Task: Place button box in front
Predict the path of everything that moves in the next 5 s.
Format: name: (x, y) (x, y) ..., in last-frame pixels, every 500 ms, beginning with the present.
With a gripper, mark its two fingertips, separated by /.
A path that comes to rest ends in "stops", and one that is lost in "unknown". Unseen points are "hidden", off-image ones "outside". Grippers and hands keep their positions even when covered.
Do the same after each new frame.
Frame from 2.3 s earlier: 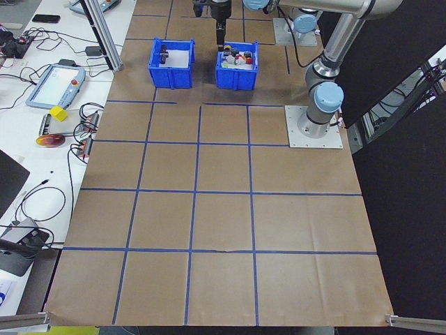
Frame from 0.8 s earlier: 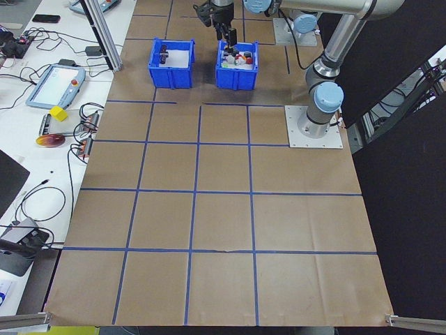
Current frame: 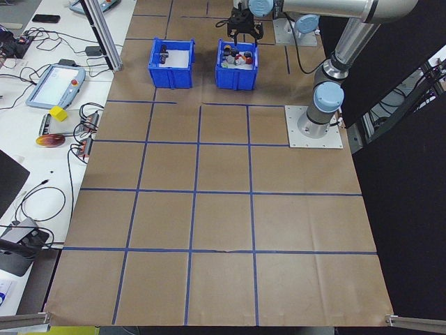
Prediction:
blue bin full of buttons: (237, 65) (237, 65) (237, 65) (237, 65) (237, 64) (236, 63) (234, 62) (215, 65) (196, 68) (181, 66) (168, 62)
nearly empty blue bin: (171, 64) (171, 64) (171, 64) (171, 64) (171, 63) (170, 61) (169, 59) (165, 35) (161, 12) (170, 6) (182, 3)
left gripper: outside outside (175, 28)/(194, 29) (175, 46)/(194, 46) (177, 52)/(193, 51) (180, 50)/(190, 50) (183, 49)/(188, 49) outside outside outside outside
right gripper: (256, 46)/(236, 45) (264, 49)/(243, 48) (269, 52)/(249, 51) (269, 57)/(250, 57) (266, 58)/(250, 57) (261, 56)/(251, 56) (255, 55)/(250, 54) (237, 59)/(232, 58) (220, 63)/(215, 61) (206, 61)/(201, 60) (193, 58)/(188, 58)

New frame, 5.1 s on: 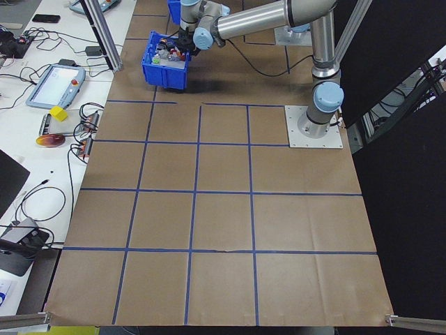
nearly empty blue bin: (185, 3) (195, 2) (204, 2) (210, 5) (215, 10) (219, 20) (223, 30) (226, 40) (228, 49) (231, 59) (232, 60)
left gripper: outside outside outside outside outside outside (238, 22)/(243, 22) (240, 29)/(246, 29) (242, 38)/(248, 37) (244, 47)/(251, 46) (239, 37)/(250, 37)
right gripper: (190, 58)/(185, 57) (190, 57)/(185, 56) (190, 56)/(185, 55) (192, 55)/(182, 53) (196, 54)/(179, 50) (213, 53)/(198, 47) (230, 52)/(218, 44) (233, 53)/(225, 44) (232, 54)/(228, 45) stops

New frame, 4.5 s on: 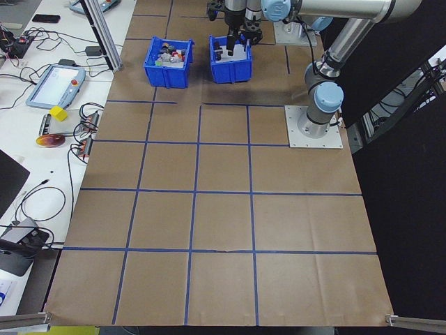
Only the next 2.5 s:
left gripper: (244, 47)/(252, 47) (239, 37)/(250, 37) (233, 26)/(249, 26) outside outside outside

